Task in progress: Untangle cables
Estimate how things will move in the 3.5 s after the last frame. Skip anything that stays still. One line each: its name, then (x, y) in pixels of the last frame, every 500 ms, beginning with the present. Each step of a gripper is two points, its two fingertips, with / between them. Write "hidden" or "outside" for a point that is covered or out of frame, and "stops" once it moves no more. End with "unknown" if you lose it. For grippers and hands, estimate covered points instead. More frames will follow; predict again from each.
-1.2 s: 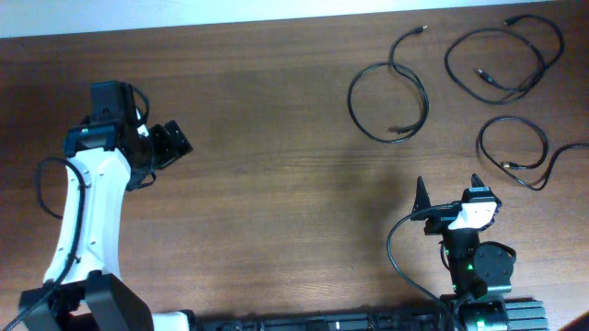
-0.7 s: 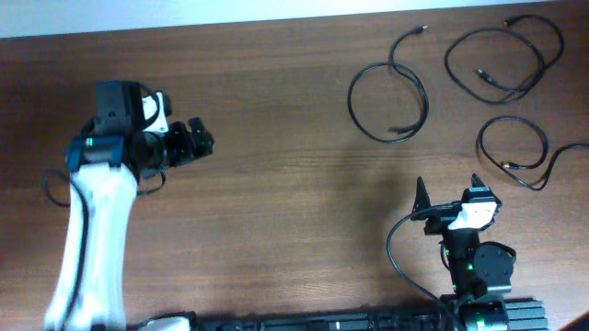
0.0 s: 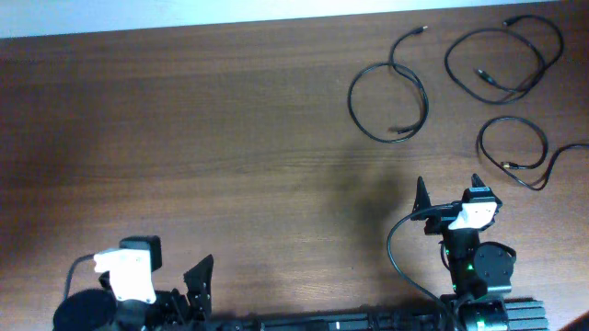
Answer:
robot's left gripper: (156, 254)/(211, 257) (145, 236)/(200, 236) (160, 202)/(210, 203) (161, 193)/(211, 196) (161, 193)/(212, 197) (160, 192)/(211, 196) (155, 195)/(205, 195) (155, 195)/(205, 195)

